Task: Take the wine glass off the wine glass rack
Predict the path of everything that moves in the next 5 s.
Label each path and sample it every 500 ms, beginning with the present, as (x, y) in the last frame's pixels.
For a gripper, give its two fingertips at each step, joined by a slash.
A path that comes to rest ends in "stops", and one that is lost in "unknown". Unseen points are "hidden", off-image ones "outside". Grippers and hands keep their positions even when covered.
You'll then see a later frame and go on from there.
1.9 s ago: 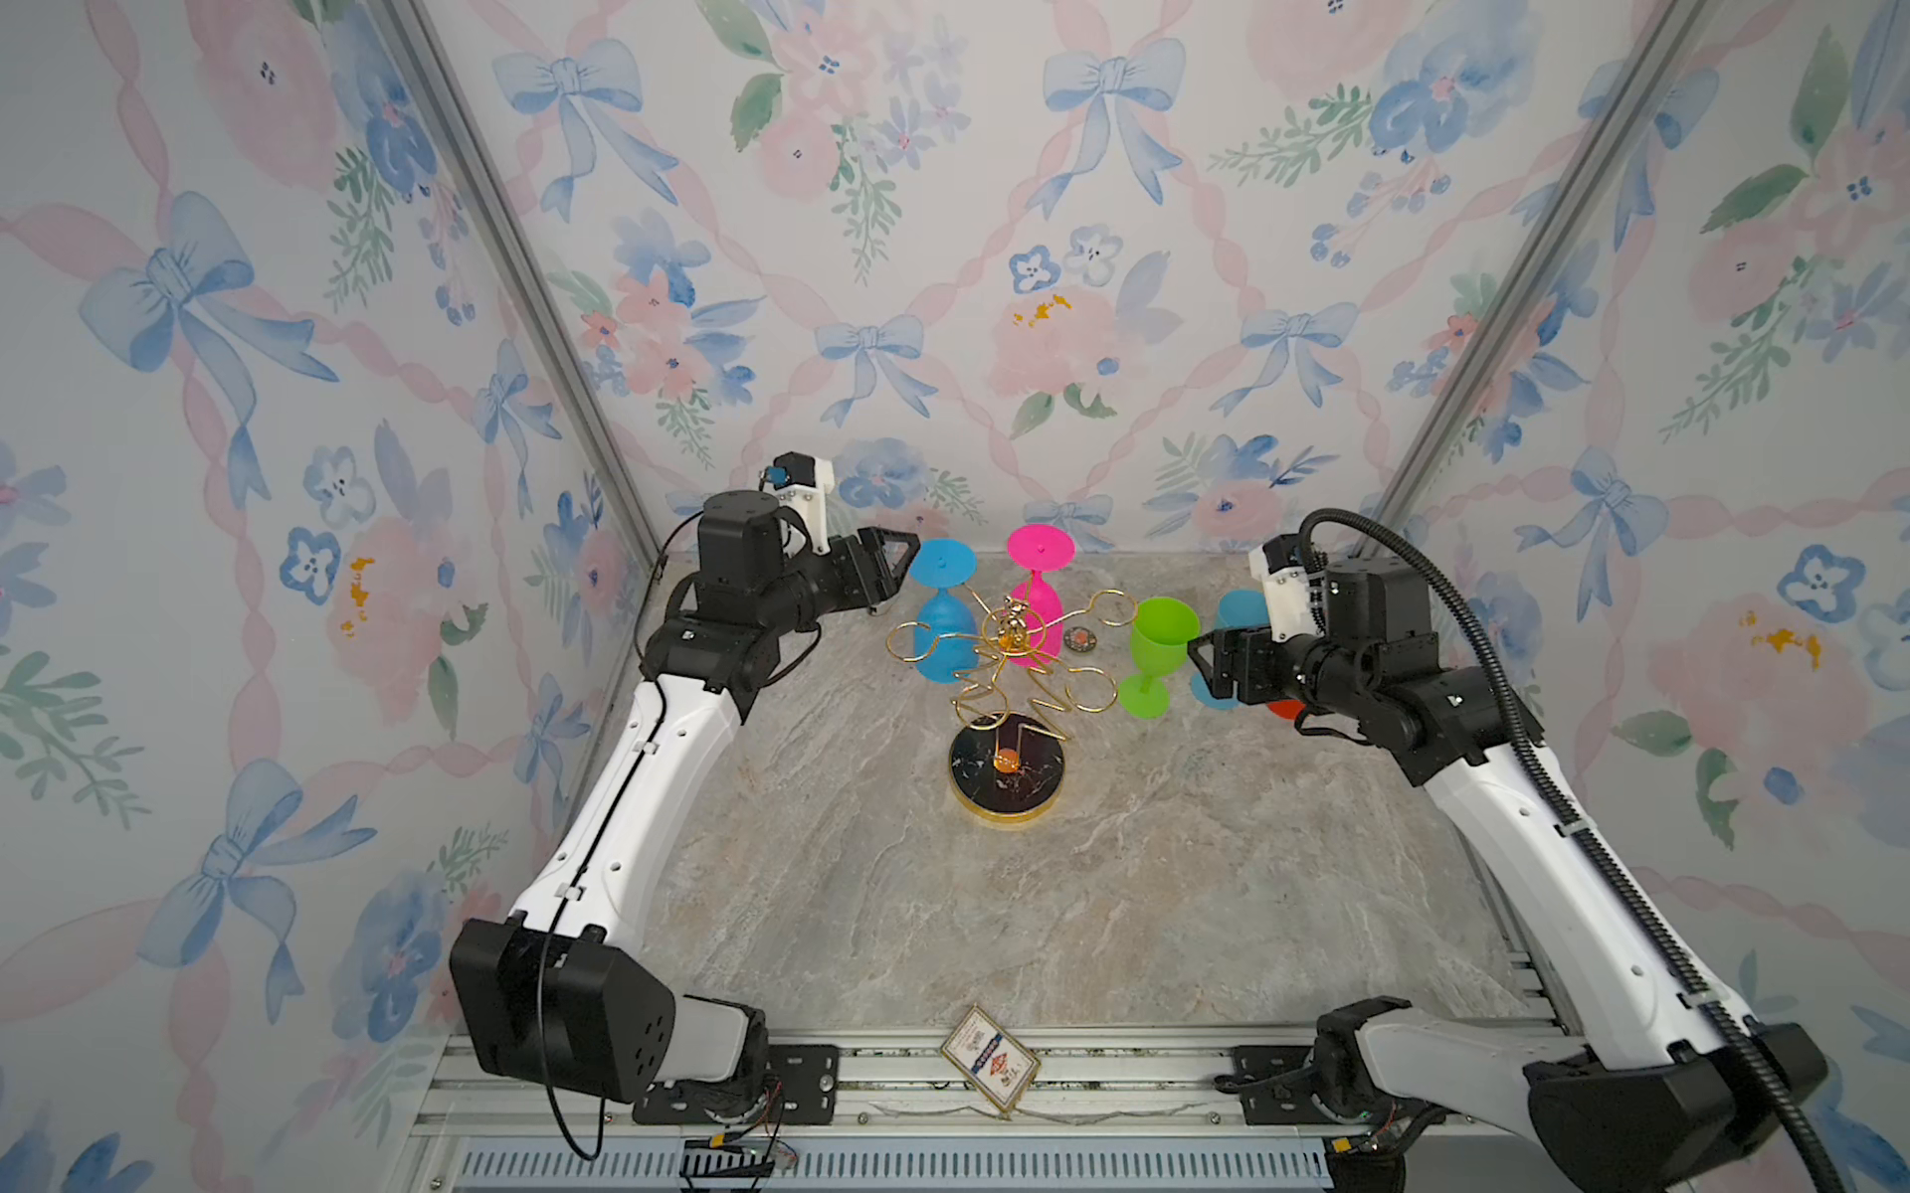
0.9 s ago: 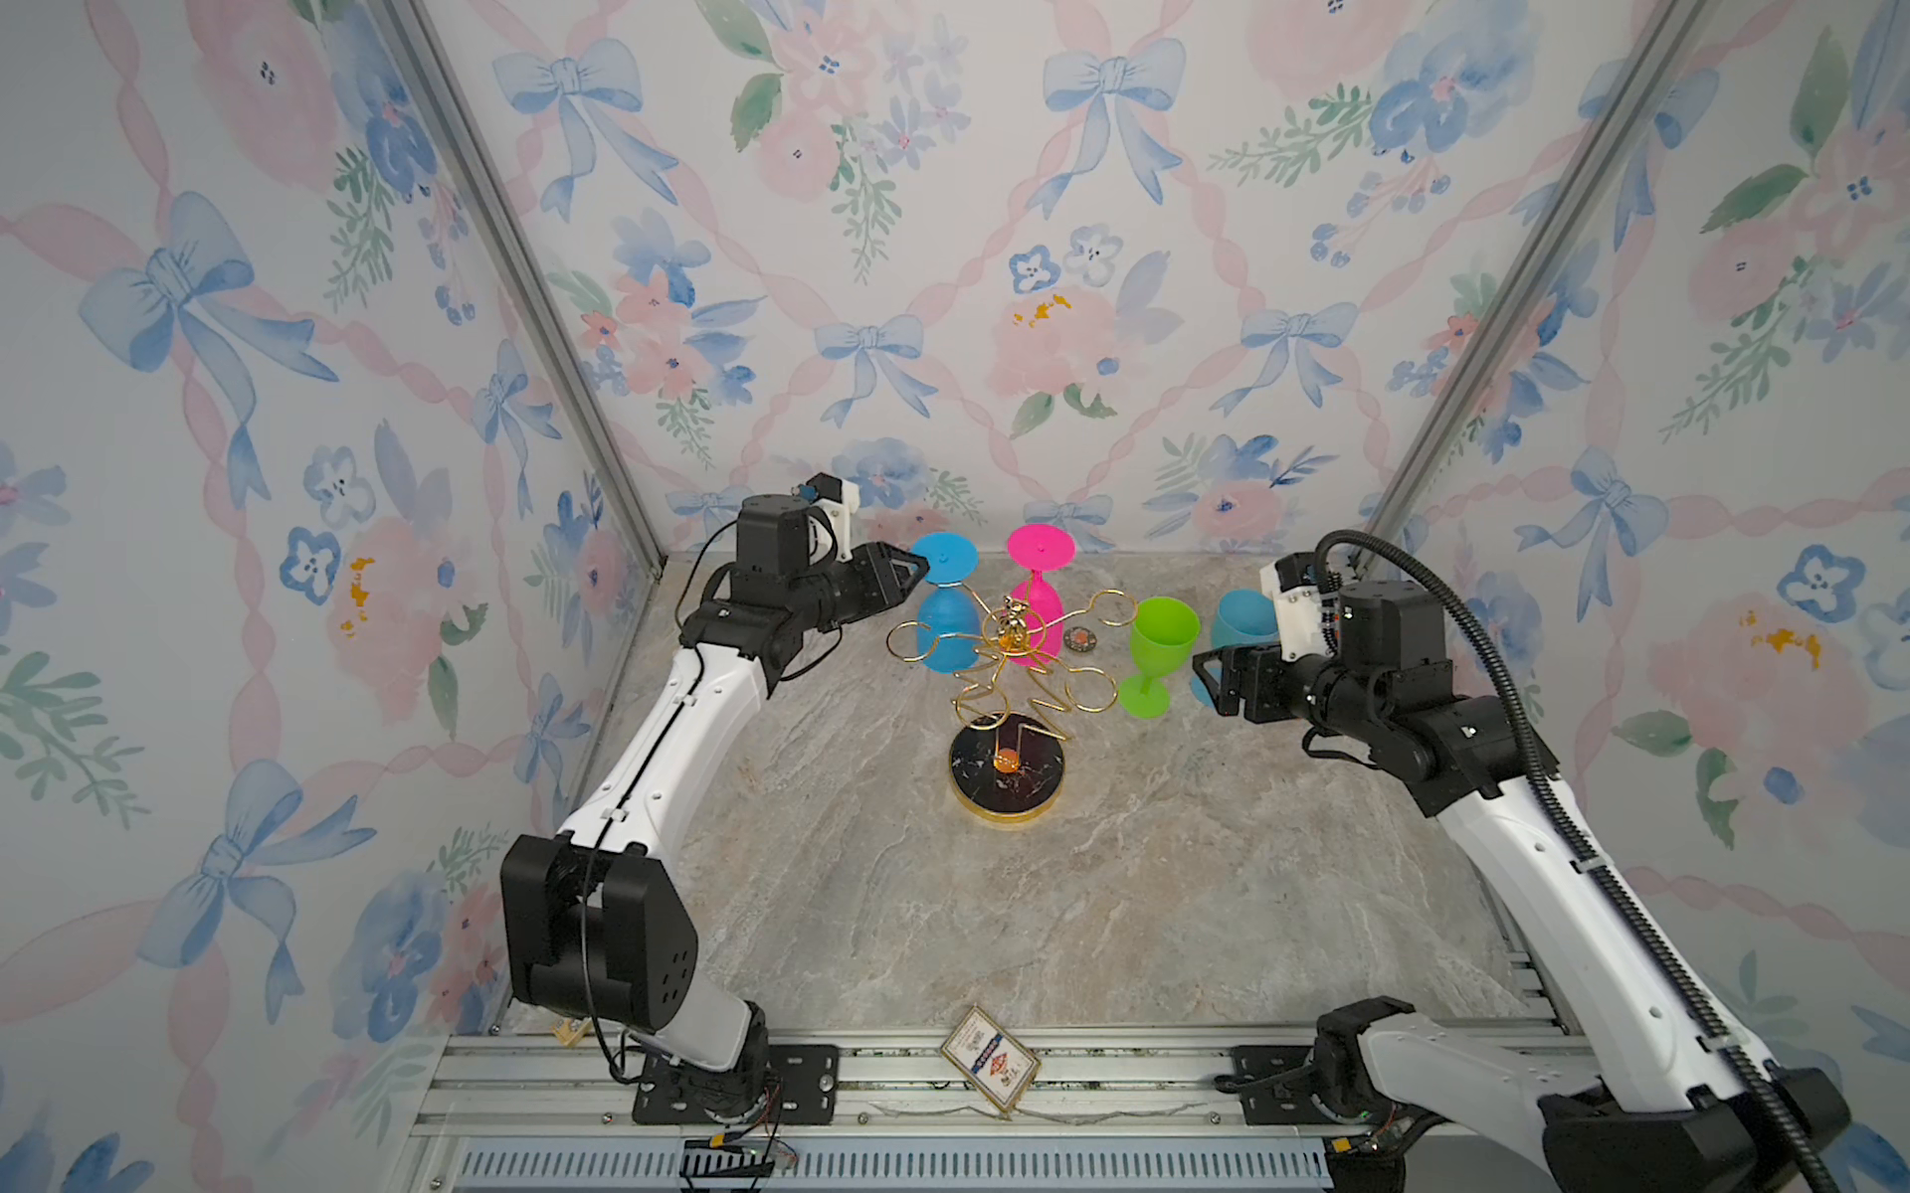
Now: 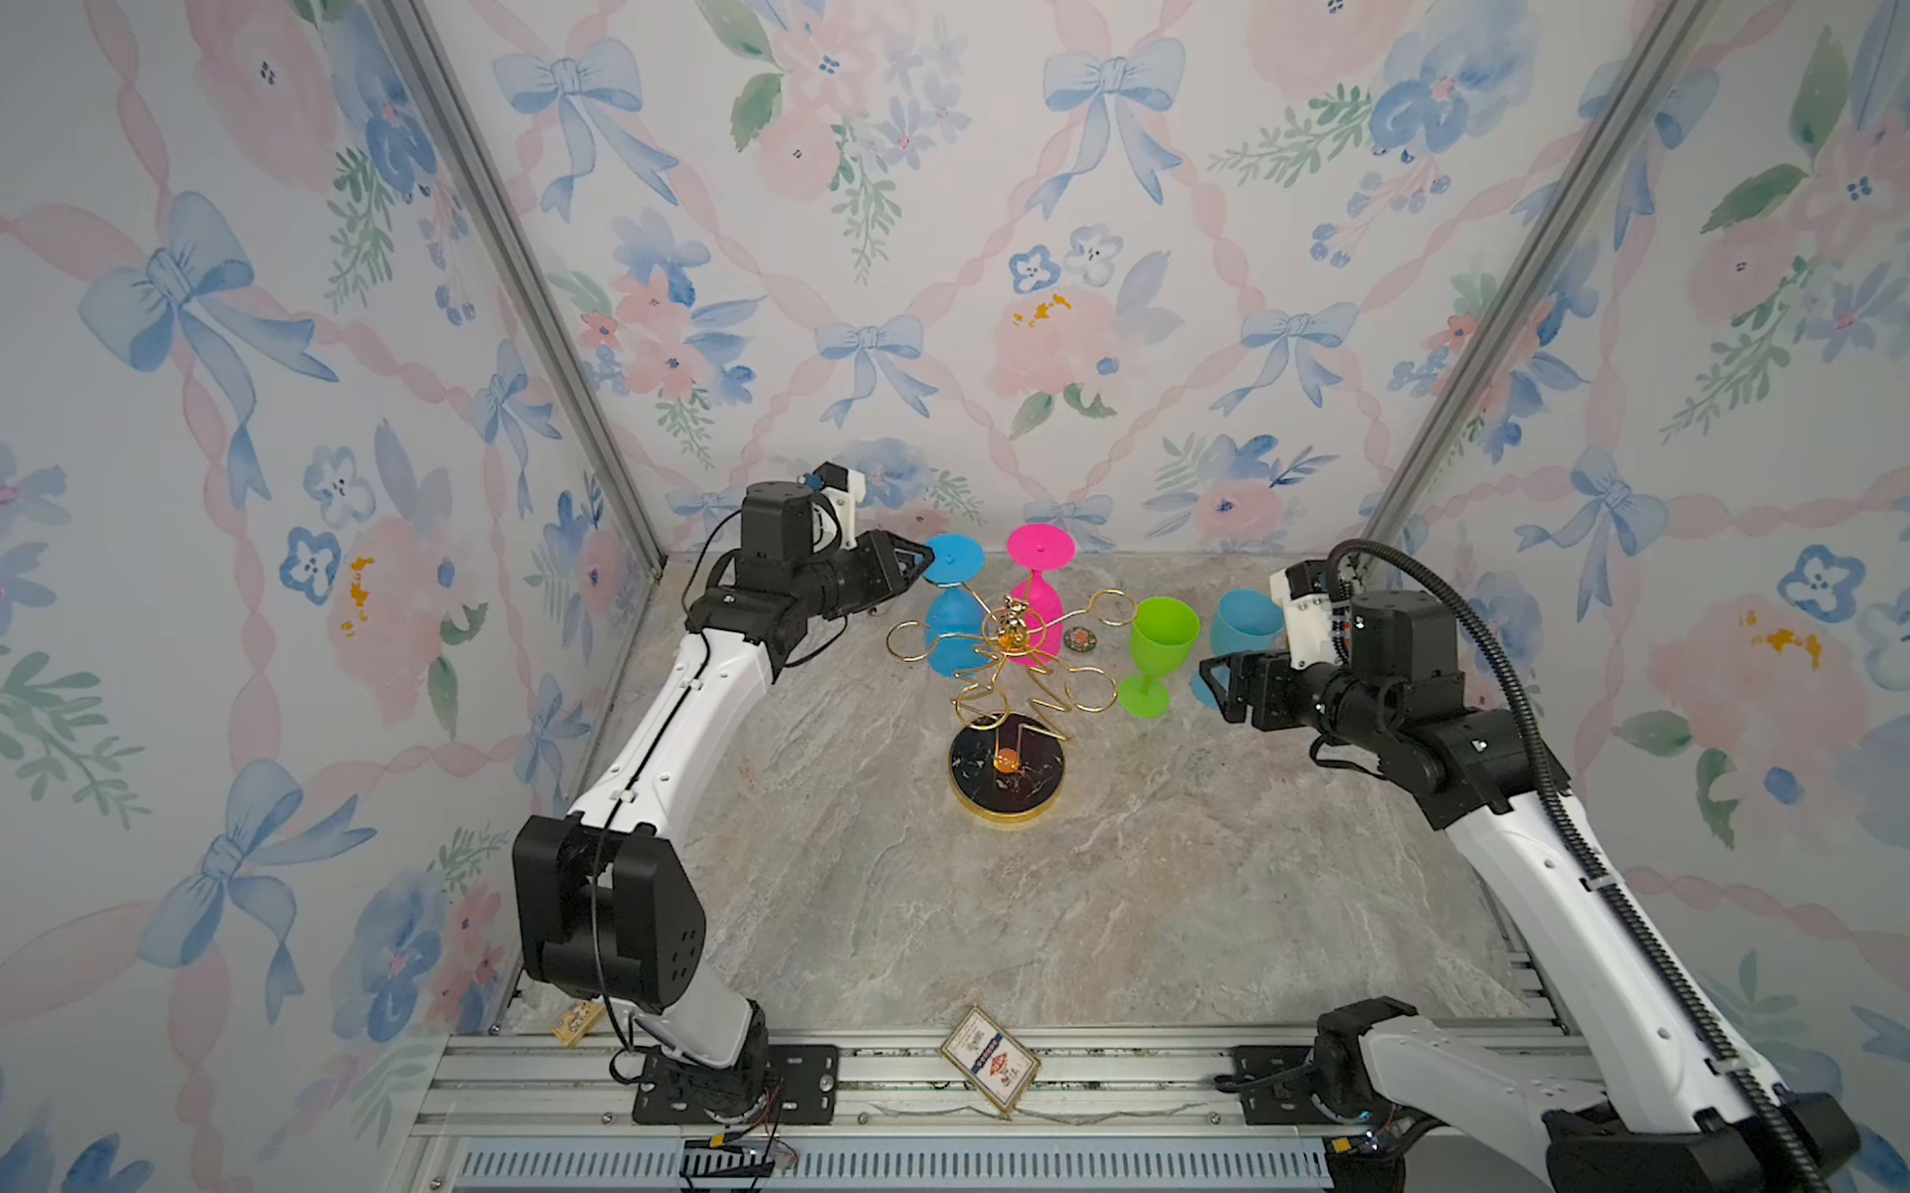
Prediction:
blue plastic wine glass: (955, 611) (950, 608) (942, 595) (940, 594) (949, 608) (954, 614) (963, 606) (962, 585) (936, 551) (898, 515) (861, 478)
robot's left gripper: (917, 563)/(932, 555) (925, 556)/(934, 551) (929, 548)/(933, 545) (936, 544)/(938, 543) (942, 562)/(944, 561) (951, 569)/(954, 568) (961, 560)/(962, 558) (961, 532)/(963, 530) (944, 516)/(946, 514) (898, 492)/(900, 491) (866, 447)/(869, 446)

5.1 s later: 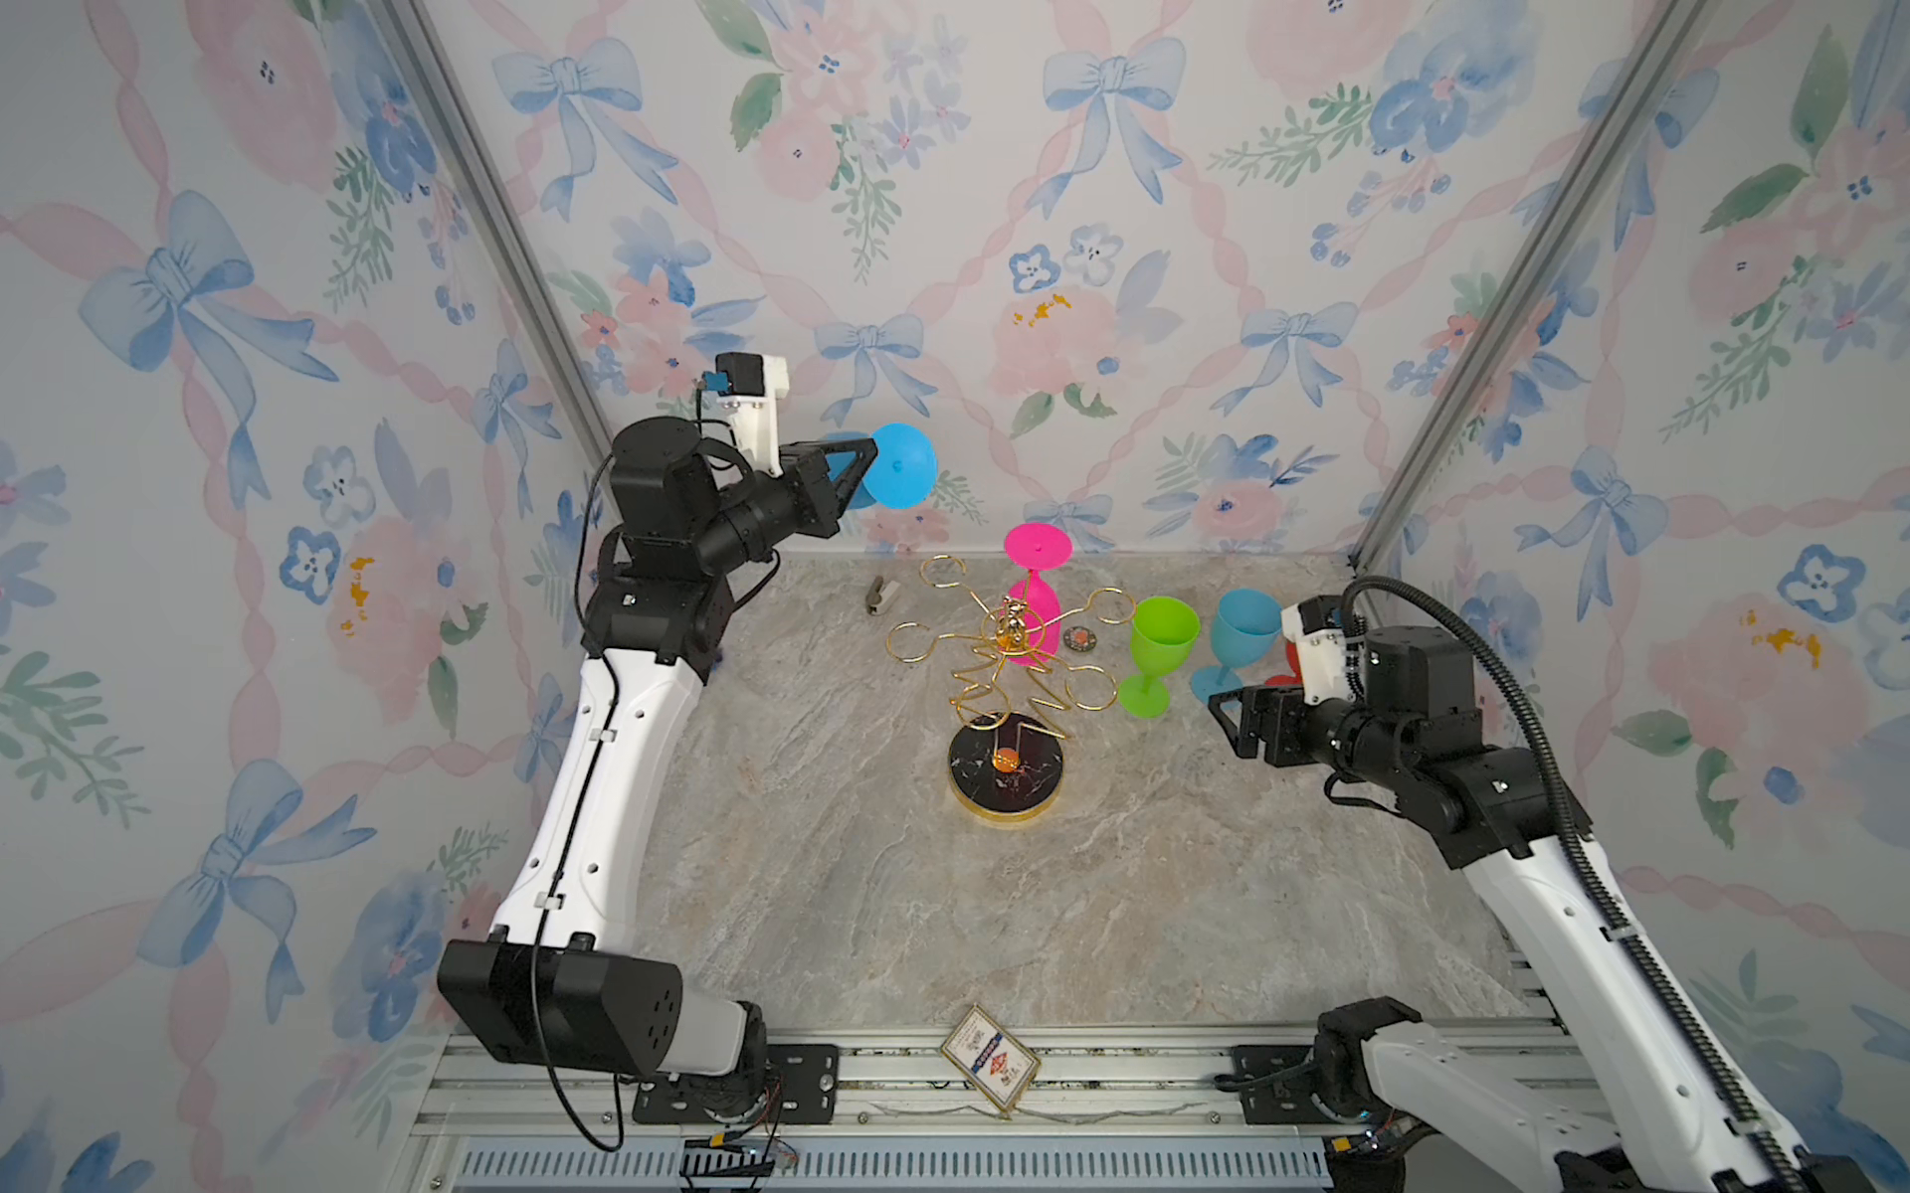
blue plastic wine glass: (854, 471) (954, 507) (1046, 590) (1126, 699) (1143, 758) (1143, 777) (1145, 780) (1149, 768) stops
robot's left gripper: (871, 449)/(874, 449) (959, 517)/(962, 521) (1051, 653)/(1053, 658) (1142, 822)/(1143, 829) (1145, 869)/(1145, 874) (1137, 885)/(1136, 889) (1126, 886)/(1124, 889) (1125, 870)/(1123, 873) stops
robot's right gripper: (1216, 697)/(1277, 692) (1222, 703)/(1282, 696) (1268, 697)/(1330, 695) (1284, 678)/(1338, 686) (1273, 683)/(1305, 713) (1251, 718)/(1276, 752) (1232, 715)/(1252, 736) (1218, 714)/(1236, 732) (1213, 713)/(1227, 726) (1214, 729)/(1223, 738) (1218, 748)/(1221, 751)

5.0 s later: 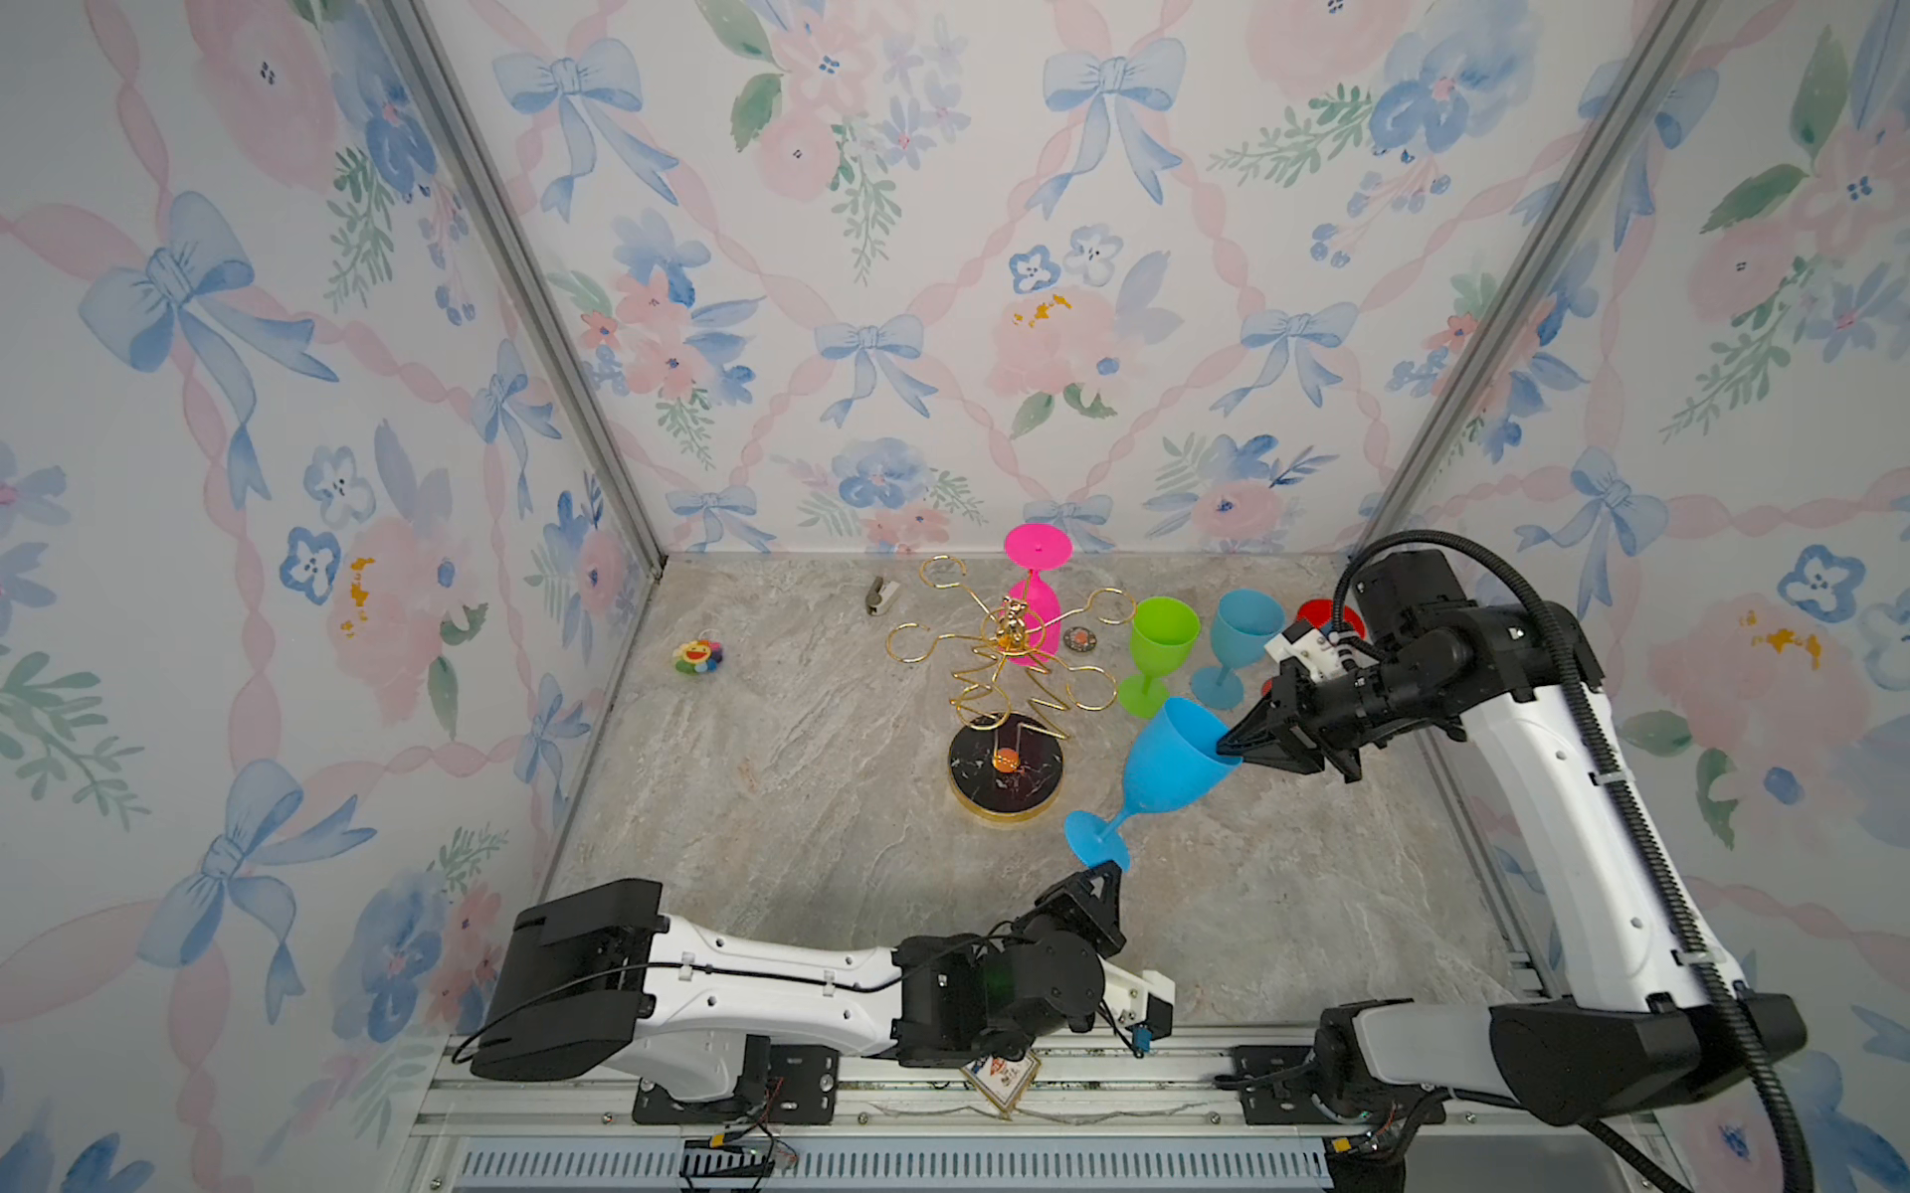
blue plastic wine glass: (1161, 772) (1161, 778) (1204, 774) (1271, 750) (1312, 725) (1336, 695) (1325, 701) (1325, 713) stops
robot's left gripper: (1117, 866)/(1114, 868) (1121, 852)/(1103, 864) (1125, 833)/(1099, 867) (1121, 772)/(1152, 855) (1054, 704)/(1143, 808) (1015, 617)/(1107, 673) (980, 574)/(1067, 615) (987, 573)/(1071, 613) (984, 562)/(1068, 602) stops
robot's right gripper: (1218, 749)/(1221, 751) (1226, 771)/(1226, 771) (1270, 769)/(1270, 769) (1341, 738)/(1341, 738) (1368, 699)/(1368, 699) (1395, 674)/(1395, 674) (1380, 682)/(1380, 682) (1382, 691)/(1382, 691) (1382, 699)/(1382, 699) (1383, 700)/(1389, 702) (1376, 694)/(1415, 706)

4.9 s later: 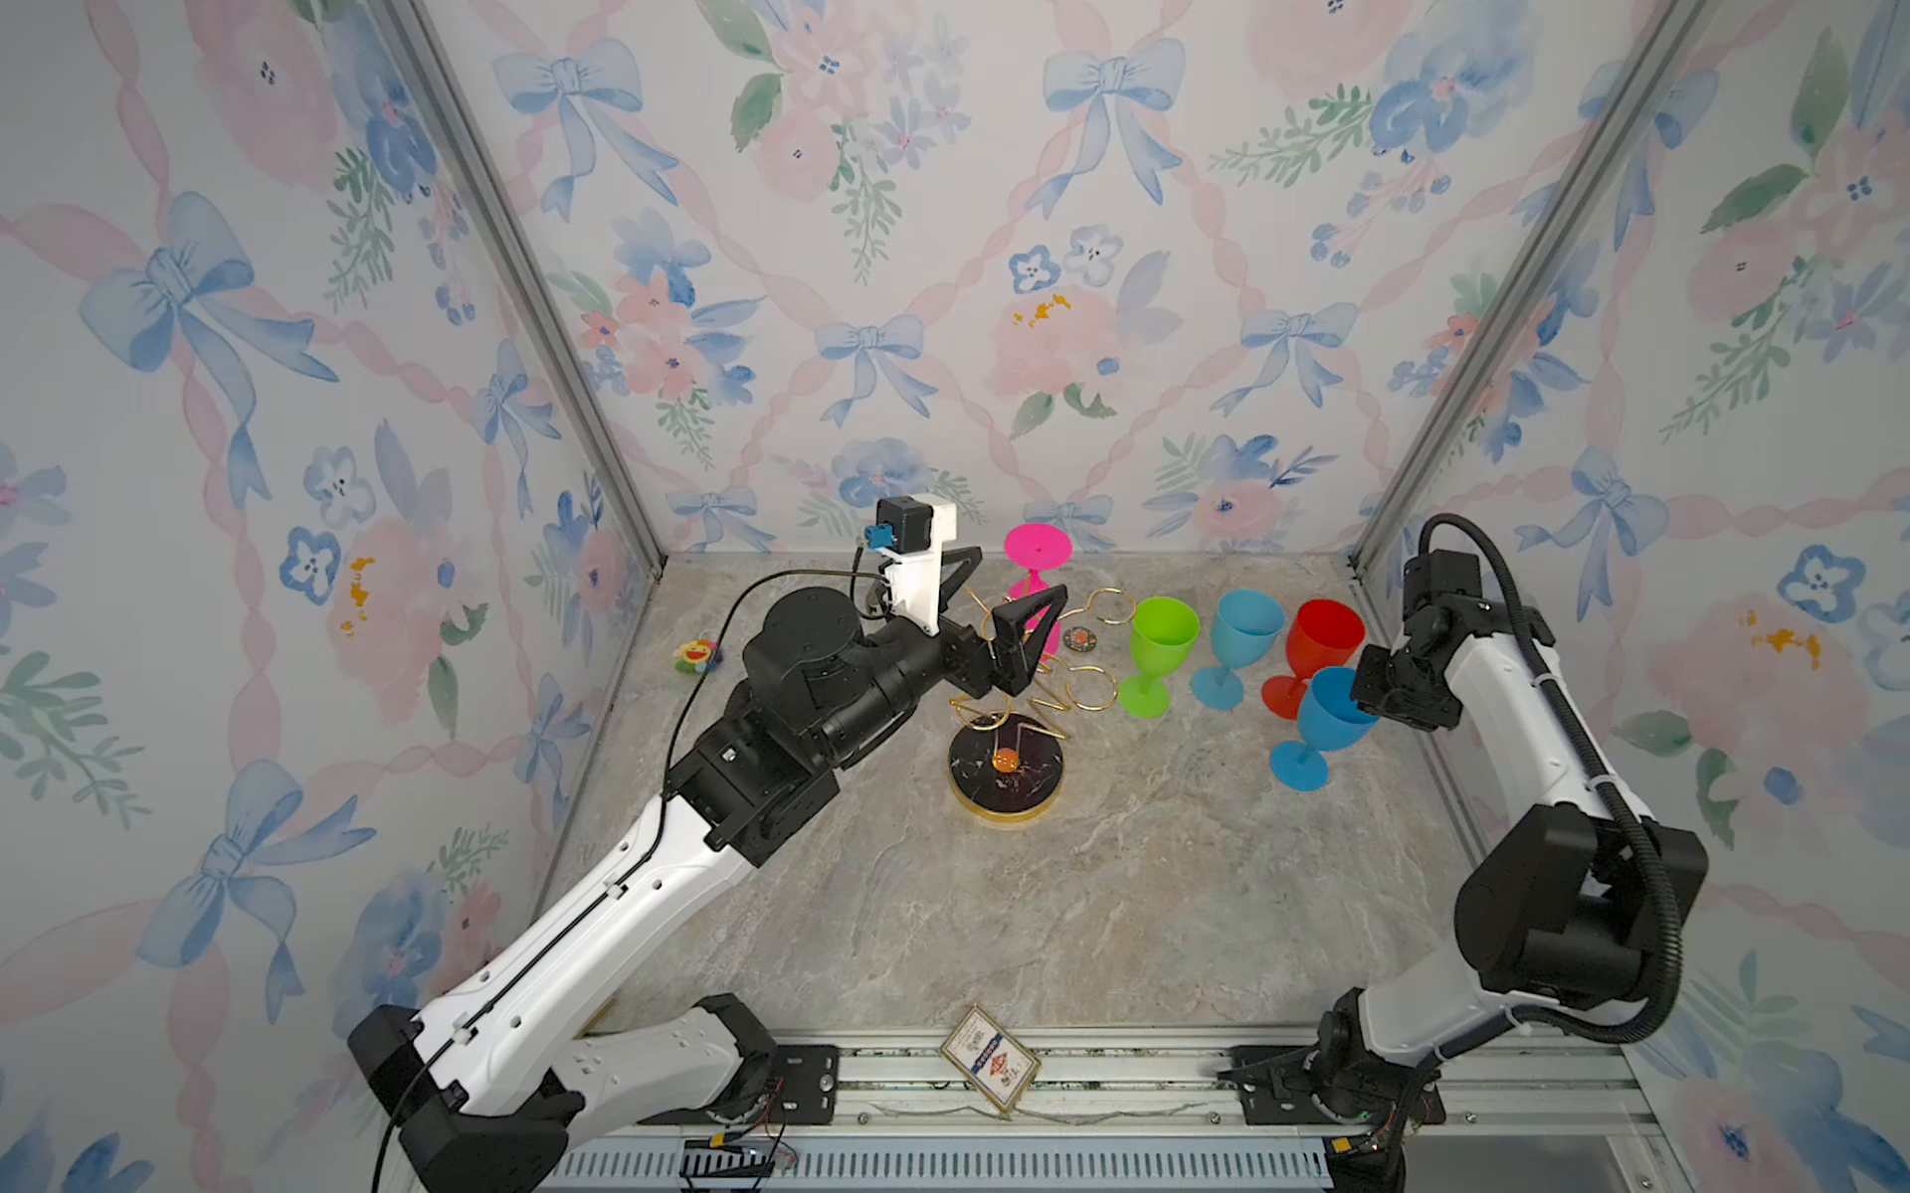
robot's left gripper: (980, 555)/(1062, 593) (958, 557)/(1040, 589) (901, 558)/(980, 582) (888, 581)/(965, 605) (863, 588)/(942, 611) (854, 591)/(934, 614) stops
robot's right gripper: (1378, 697)/(1407, 706) (1390, 664)/(1448, 681) (1238, 569)/(1277, 581) (1138, 516)/(1153, 533) (1074, 515)/(1082, 527) (1067, 534)/(1074, 543) stops

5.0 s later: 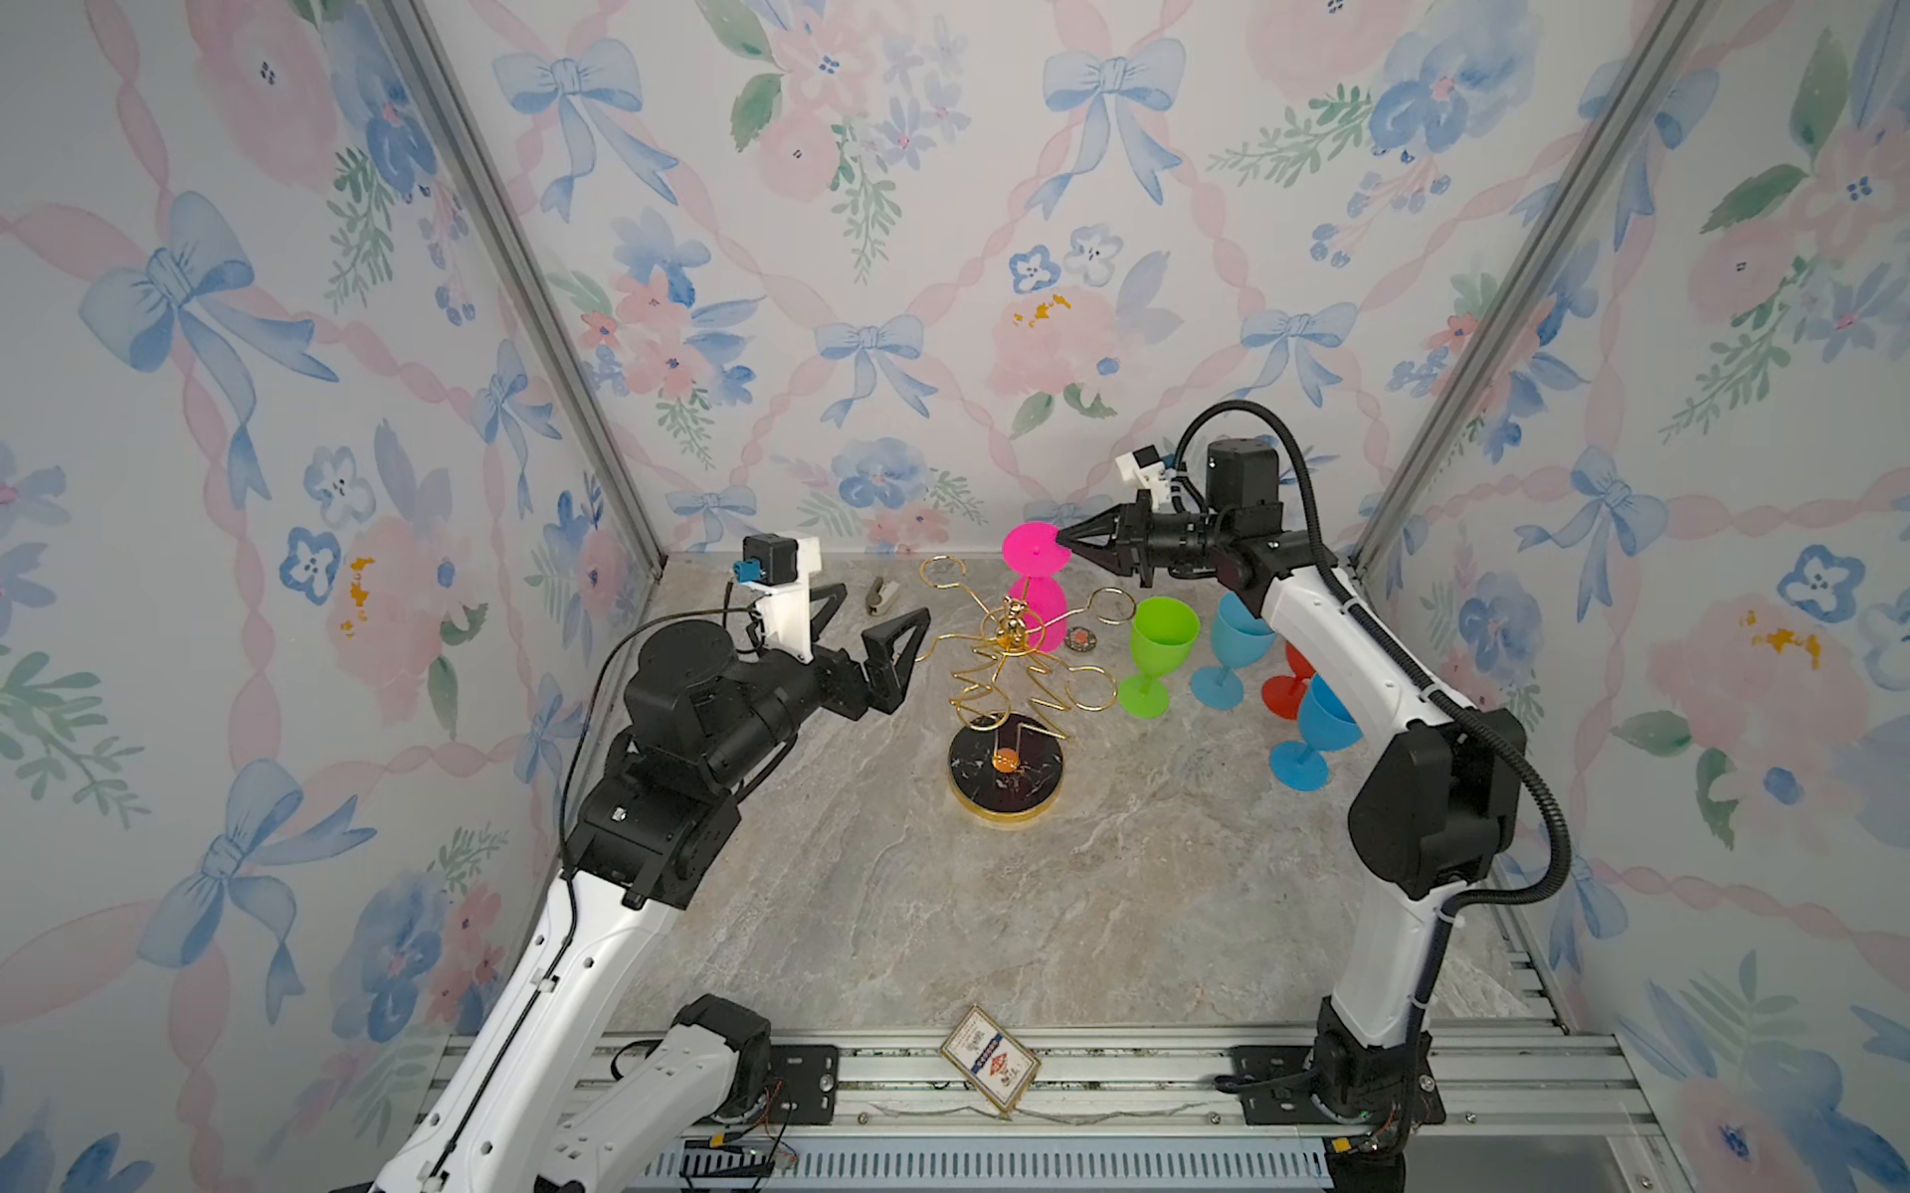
pink plastic wine glass: (1036, 591) (1048, 593) (1059, 595) (1071, 596) (1105, 604) (1140, 611) (1168, 620) (1172, 633) (1181, 635) stops
robot's left gripper: (844, 591)/(925, 615) (847, 592)/(926, 616) (850, 594)/(929, 617) (866, 598)/(941, 622) (899, 595)/(965, 621) (1002, 624)/(1056, 663) (1059, 633)/(1096, 673) (1112, 667)/(1134, 699) (1132, 678)/(1143, 698) (1140, 690)/(1145, 701) (1149, 703)/(1151, 708)
robot's right gripper: (1061, 539)/(1061, 539) (1067, 539)/(1067, 539) (1070, 550)/(1070, 550) (1106, 547)/(1106, 547) (1175, 547)/(1175, 547) (1188, 600)/(1188, 600) (1190, 637)/(1190, 637) (1198, 666)/(1198, 666) (1212, 680)/(1212, 680) stops

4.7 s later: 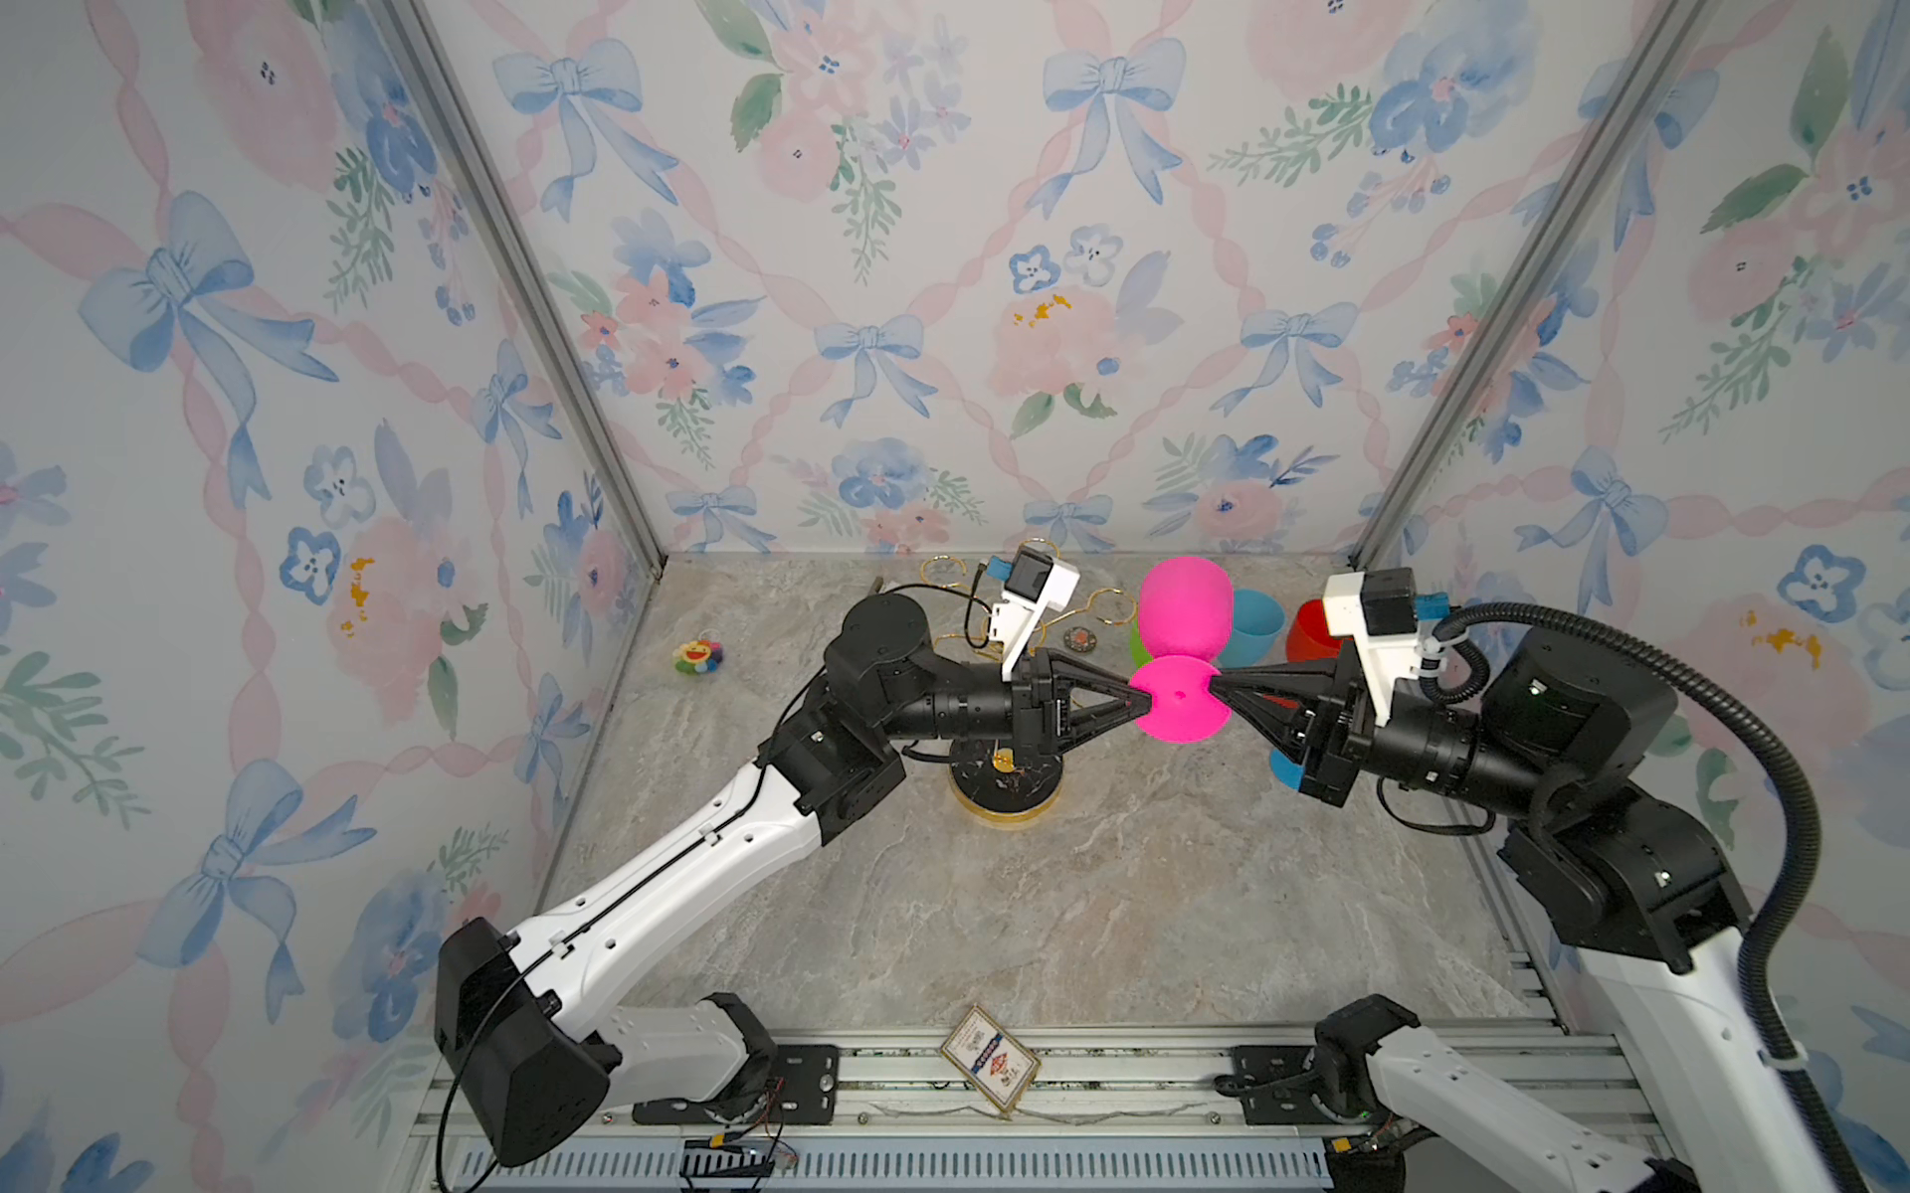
pink plastic wine glass: (1182, 641) (1183, 652) (1185, 663) (1176, 656) (1164, 644) (1164, 641) (1164, 637) (1171, 664) (1187, 734) (1186, 765) (1190, 772)
robot's left gripper: (1144, 696)/(1148, 704) (1150, 706)/(1151, 709) (1151, 710)/(1152, 712) (1146, 712)/(1147, 715) (1136, 707)/(1137, 711) (1151, 724)/(1152, 728) (1111, 743)/(1112, 749) (1186, 811)/(1187, 817) (1155, 837)/(1154, 841) (1129, 848)/(1128, 850) (1127, 843)/(1126, 846)
robot's right gripper: (1216, 685)/(1216, 685) (1211, 689)/(1211, 689) (1203, 709)/(1212, 687) (1221, 730)/(1244, 680) (1269, 679)/(1319, 646) (1310, 651)/(1370, 643) (1321, 654)/(1377, 655) (1320, 645)/(1371, 652) (1336, 667)/(1386, 679) (1282, 688)/(1319, 706) (1254, 708)/(1279, 721)

